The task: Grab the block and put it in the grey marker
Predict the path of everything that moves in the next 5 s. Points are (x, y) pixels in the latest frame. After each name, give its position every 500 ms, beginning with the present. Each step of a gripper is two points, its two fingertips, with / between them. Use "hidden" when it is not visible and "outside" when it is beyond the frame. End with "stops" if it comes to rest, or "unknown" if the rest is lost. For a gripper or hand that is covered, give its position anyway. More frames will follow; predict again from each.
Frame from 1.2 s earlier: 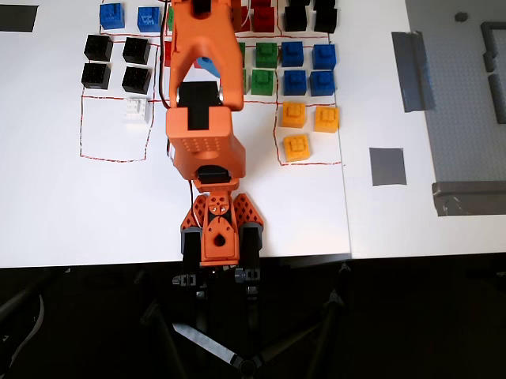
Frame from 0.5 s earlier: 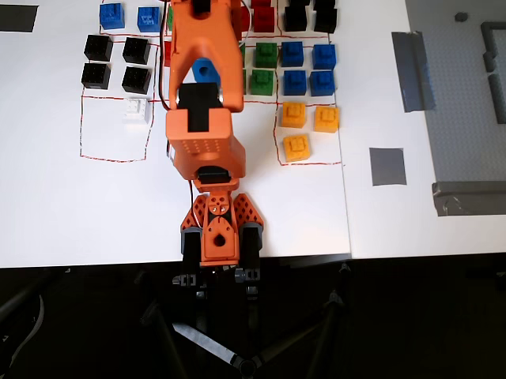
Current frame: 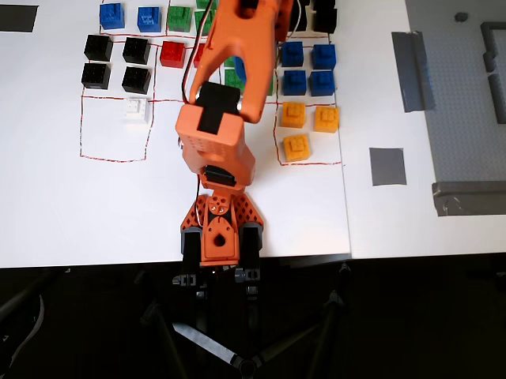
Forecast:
orange and blue gripper: (248, 103)/(217, 95) (307, 130)/(289, 107) (309, 145)/(293, 121) (301, 158)/(287, 133) (296, 166)/(284, 140) (298, 165)/(287, 141) (314, 153)/(302, 131) (359, 113)/(347, 91) (386, 153)/(379, 129) (390, 169)/(385, 144) (389, 176)/(384, 149)

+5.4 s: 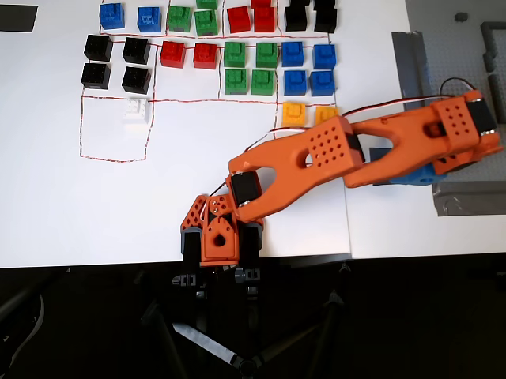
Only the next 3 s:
orange and blue gripper: (388, 181)/(383, 153) (358, 132)/(345, 106) (301, 98)/(273, 81) (266, 93)/(235, 82) (240, 93)/(208, 88) (227, 95)/(195, 92) (225, 96)/(192, 94)

